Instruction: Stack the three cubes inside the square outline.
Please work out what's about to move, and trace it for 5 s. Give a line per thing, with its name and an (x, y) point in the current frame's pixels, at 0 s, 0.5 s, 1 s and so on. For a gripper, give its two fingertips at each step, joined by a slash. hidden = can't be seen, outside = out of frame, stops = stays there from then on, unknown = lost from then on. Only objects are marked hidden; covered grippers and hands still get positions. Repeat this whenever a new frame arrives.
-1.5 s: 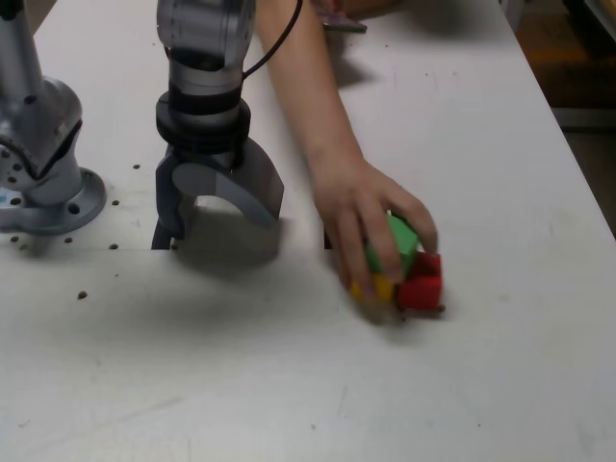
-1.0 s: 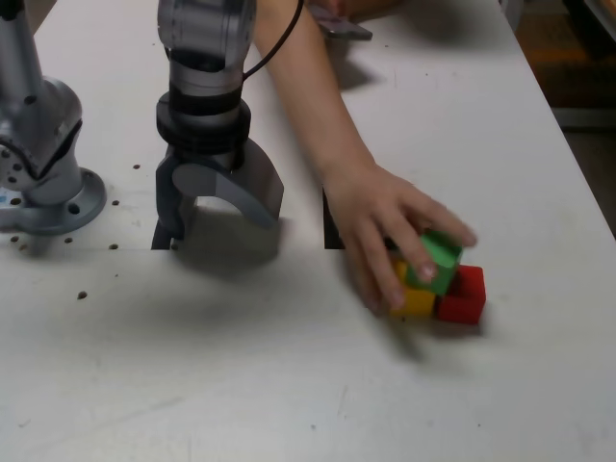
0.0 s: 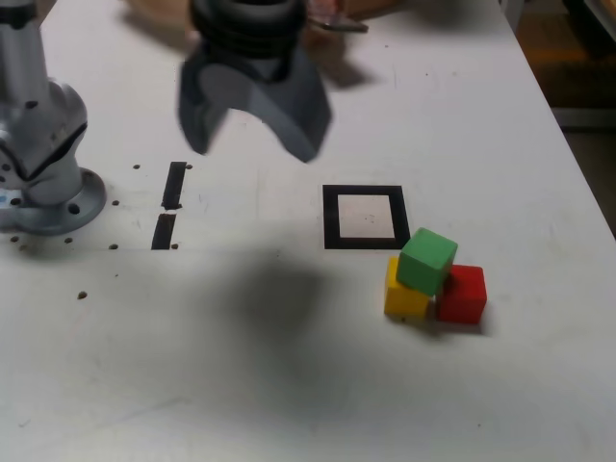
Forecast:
green cube: (426, 262) (426, 262) (426, 262) (420, 259) (389, 243) (358, 227) (328, 225) (305, 279) (298, 301) (302, 300) (305, 299)
gripper: (306, 175)/(214, 135) (456, 214)/(346, 175) (460, 275)/(362, 227) (453, 310)/(369, 261) (414, 296)/(379, 276) (391, 260)/(380, 255) (308, 254)/(296, 249) (306, 345)/(271, 333) (356, 352)/(273, 323) (396, 242)/(298, 220) (492, 274)/(389, 243)

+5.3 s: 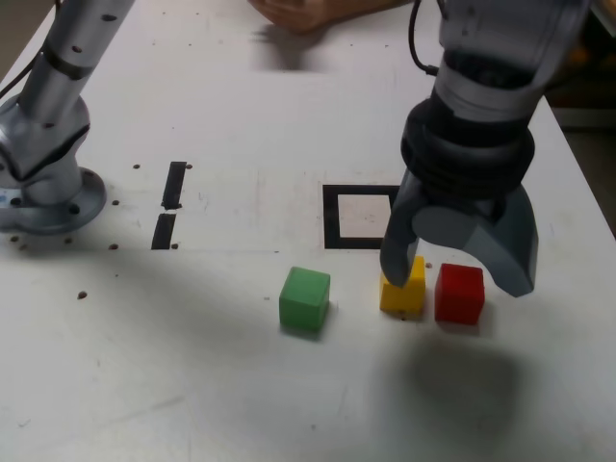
yellow cube: (402, 283) (402, 283) (398, 282) (393, 282) stops
red cube: (460, 294) (460, 294) (468, 299) (475, 305) (473, 306) (476, 272) (410, 161) (371, 170) (359, 187) (361, 201) (363, 212)
gripper: (512, 299)/(412, 266) (527, 309)/(432, 277) (532, 319)/(439, 288) (525, 340)/(436, 309) (493, 347)/(425, 322) (456, 328)/(453, 327) (402, 174)/(400, 173) (359, 191)/(358, 191) (350, 215)/(346, 214) (384, 240)/(352, 234) (417, 249)/(345, 236)

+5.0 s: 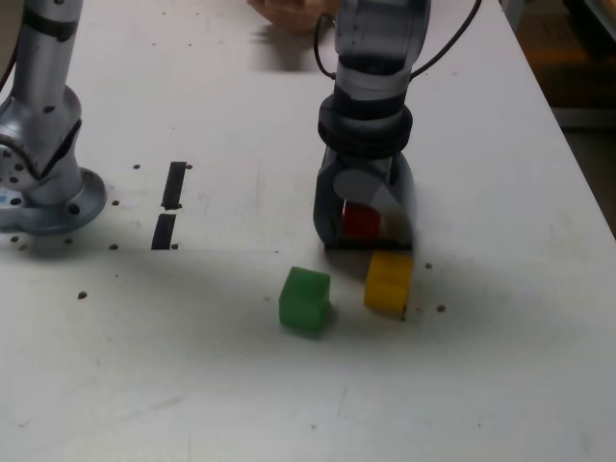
yellow cube: (388, 281) (388, 281) (388, 281) (388, 281) (388, 281) (388, 281) (388, 281) (383, 280) (372, 279) (369, 240) (365, 201)
gripper: (417, 249)/(345, 236) (397, 194)/(315, 177) (410, 205)/(314, 179) (451, 272)/(353, 241) (441, 332)/(353, 295) (421, 348)/(343, 311) (407, 319)/(360, 298) (363, 306)/(361, 305) (352, 301)/(351, 301) (355, 288)/(354, 288) (354, 211)/(353, 211)

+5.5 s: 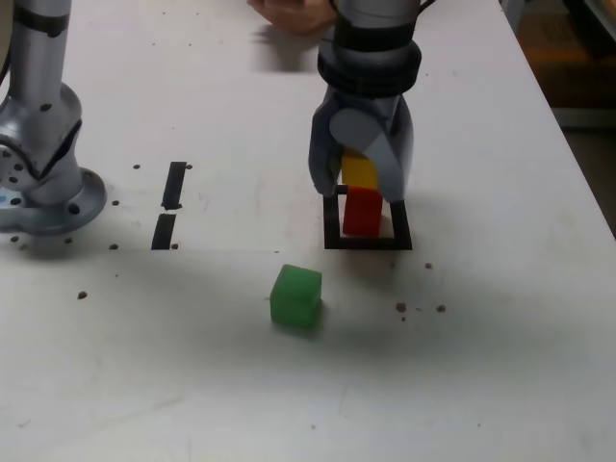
green cube: (295, 296) (295, 296) (295, 296) (295, 296) (295, 296) (295, 296) (295, 296) (295, 296) (295, 296) (276, 292) (260, 268)
yellow cube: (362, 162) (366, 175) (370, 188) stops
gripper: (346, 189)/(344, 188) (378, 218)/(354, 212) (404, 229)/(350, 215) (415, 223)/(340, 202) (405, 186)/(319, 161) (353, 242)/(261, 207) (345, 299)/(254, 264) (346, 322)/(262, 289) (277, 316)/(253, 306) (268, 310)/(252, 303) (257, 292)/(244, 287)

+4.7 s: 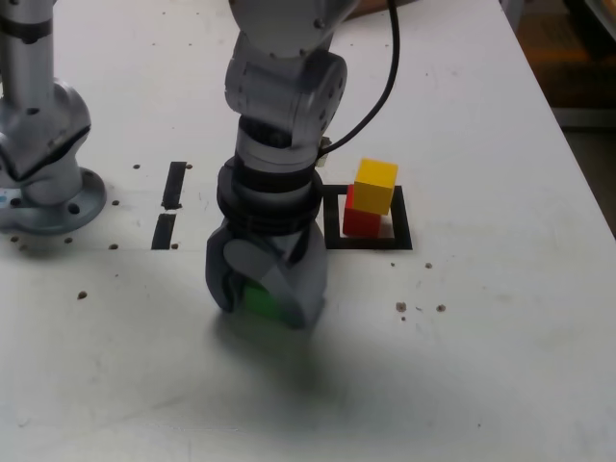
green cube: (268, 290) (265, 242) (306, 162) (367, 149) (371, 154) (376, 158) stops
gripper: (265, 308)/(249, 302) (259, 259)/(245, 254) (309, 172)/(293, 168) (364, 165)/(349, 161) (388, 168)/(359, 160) (413, 193)/(351, 174) (426, 162)/(337, 139) (292, 142)/(202, 119) (269, 209)/(183, 195) (283, 219)/(200, 205) (278, 224)/(195, 209)

